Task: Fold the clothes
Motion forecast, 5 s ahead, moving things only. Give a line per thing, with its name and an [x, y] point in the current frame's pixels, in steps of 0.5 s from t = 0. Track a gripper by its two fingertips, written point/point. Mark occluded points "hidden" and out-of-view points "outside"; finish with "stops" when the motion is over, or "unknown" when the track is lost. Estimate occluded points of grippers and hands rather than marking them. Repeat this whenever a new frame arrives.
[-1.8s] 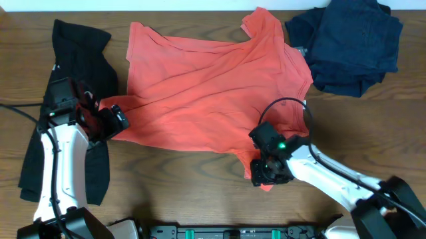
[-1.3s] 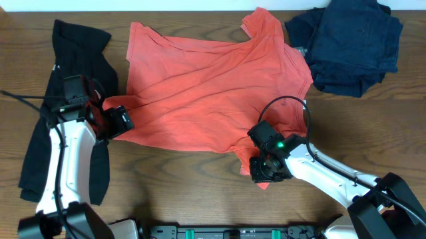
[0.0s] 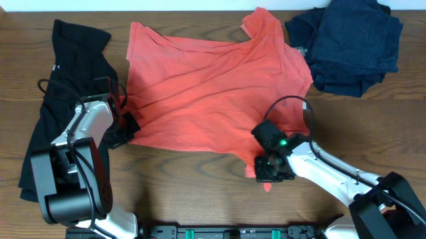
coral red t-shirt: [219, 93] [221, 100] [220, 104] [219, 104] [218, 103] [220, 103] [222, 103] stops
robot's left gripper: [127, 140]/[128, 139] [119, 142]/[120, 142] [116, 140]/[117, 140] [112, 146]/[112, 146] [113, 143]/[114, 142] [121, 125]/[121, 125] [147, 115]/[148, 115] [143, 109]/[144, 109] [128, 113]/[156, 104] [123, 82]/[156, 76] [113, 74]/[142, 68]
robot's right gripper: [266, 178]/[266, 178] [282, 179]/[282, 179] [287, 155]/[287, 155] [306, 151]/[306, 151] [296, 141]/[296, 141] [289, 114]/[289, 114] [296, 106]/[296, 106] [304, 103]/[304, 103] [291, 100]/[316, 99] [287, 69]/[317, 64] [285, 62]/[314, 54]

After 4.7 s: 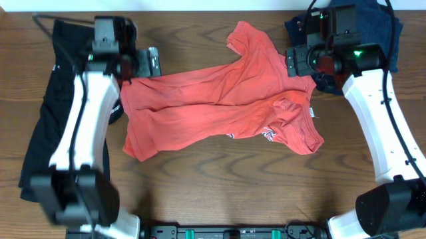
robot's left gripper: [122, 64]/[155, 61] [114, 76]/[142, 70] [124, 75]/[144, 71] [129, 75]/[142, 72] [135, 86]/[136, 86] [130, 80]/[130, 80] [136, 85]/[137, 85] stops
robot's right gripper: [286, 60]/[316, 53] [283, 60]/[312, 51] [281, 59]/[306, 50] [281, 59]/[306, 51] [276, 40]/[301, 33] [247, 34]/[269, 28] [261, 40]/[277, 38] [268, 49]/[269, 49] [288, 42]/[290, 42] [281, 81]/[291, 80] [286, 44]/[302, 45]

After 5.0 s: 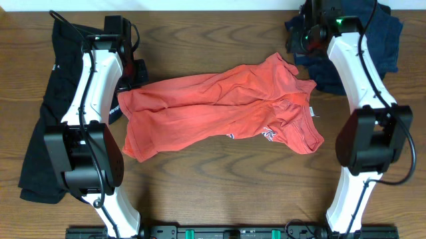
coral red t-shirt: [222, 108] [222, 108] [220, 107] [216, 103] [214, 101] [218, 106] [224, 113] [227, 116] stops
robot's left gripper: [134, 85]/[135, 85] [134, 85]/[135, 85] [134, 84]/[135, 84] [120, 80]/[120, 80] [117, 73]/[118, 73] [122, 98]/[123, 98] [124, 119]/[125, 118] [131, 142]/[132, 142] [118, 140]/[143, 132] [123, 135]/[149, 125] [125, 149]/[150, 140]
robot's right gripper: [286, 45]/[302, 47] [277, 61]/[291, 69] [283, 49]/[283, 49] [289, 30]/[289, 30] [292, 29]/[292, 29] [294, 55]/[294, 55] [291, 77]/[291, 77] [303, 113]/[303, 113] [304, 115]/[308, 115] [288, 79]/[305, 77] [280, 78]/[297, 75]

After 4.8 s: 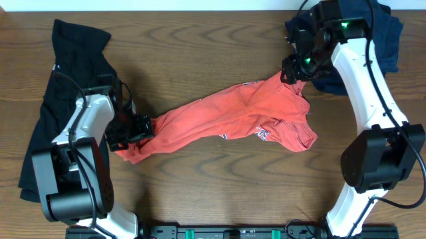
coral red t-shirt: [228, 118] [229, 118] [229, 118] [229, 118] [228, 118] [212, 115] [218, 113] [226, 113] [234, 112] stops
robot's left gripper: [128, 147]/[153, 138] [120, 154]/[146, 146] [117, 148]/[141, 140] [128, 150]/[146, 142] [133, 143]/[134, 142] [111, 119]/[112, 119] [129, 104]/[129, 104] [184, 92]/[185, 92] [196, 91]/[219, 95] [185, 80]/[217, 84] [172, 90]/[203, 93]
robot's right gripper: [281, 79]/[298, 76] [280, 78]/[296, 75] [279, 80]/[296, 77] [280, 81]/[296, 78] [281, 80]/[295, 78] [270, 97]/[270, 97] [266, 117]/[266, 117] [266, 117]/[266, 117] [266, 117]/[266, 117] [267, 114]/[267, 114] [276, 98]/[295, 100]

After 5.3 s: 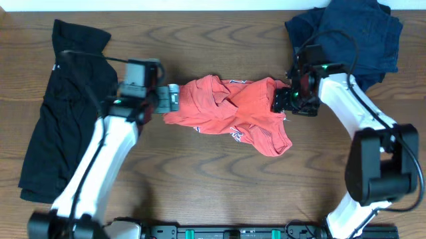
coral red t-shirt: [233, 111] [232, 111] [245, 112] [263, 109] [242, 102] [207, 106] [184, 117] [185, 116] [185, 116] [182, 119] [179, 125]
robot's left gripper: [140, 96]/[172, 94] [120, 95]/[155, 90] [116, 95]/[151, 92] [109, 100]/[144, 95] [109, 101]/[144, 96] [113, 104]/[147, 100] [114, 100]/[148, 96] [85, 96]/[118, 83] [73, 97]/[106, 81] stops
robot's right gripper: [271, 109]/[294, 112] [267, 112]/[279, 114] [279, 117]/[279, 117] [309, 104]/[310, 104] [250, 86]/[250, 85] [211, 101]/[211, 101] [173, 128]/[187, 117] [197, 99]/[210, 90] [195, 120]/[202, 112] [196, 123]/[196, 123] [166, 156]/[167, 155]

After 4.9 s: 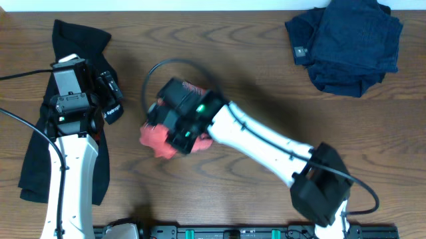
coral red t-shirt: [178, 123] [181, 131] [184, 140] [184, 141] [180, 132] [178, 130] [178, 129] [178, 129] [178, 129] [170, 135] [160, 141]
robot's right gripper: [172, 145]/[172, 145] [171, 156]/[178, 142] [181, 124]/[191, 113] [180, 119]/[181, 118] [157, 83]/[157, 83] [155, 103]/[170, 93] [194, 108]/[206, 100] [191, 127]/[201, 117] [199, 118]/[199, 118] [189, 110]/[189, 110] [145, 147]/[148, 142]

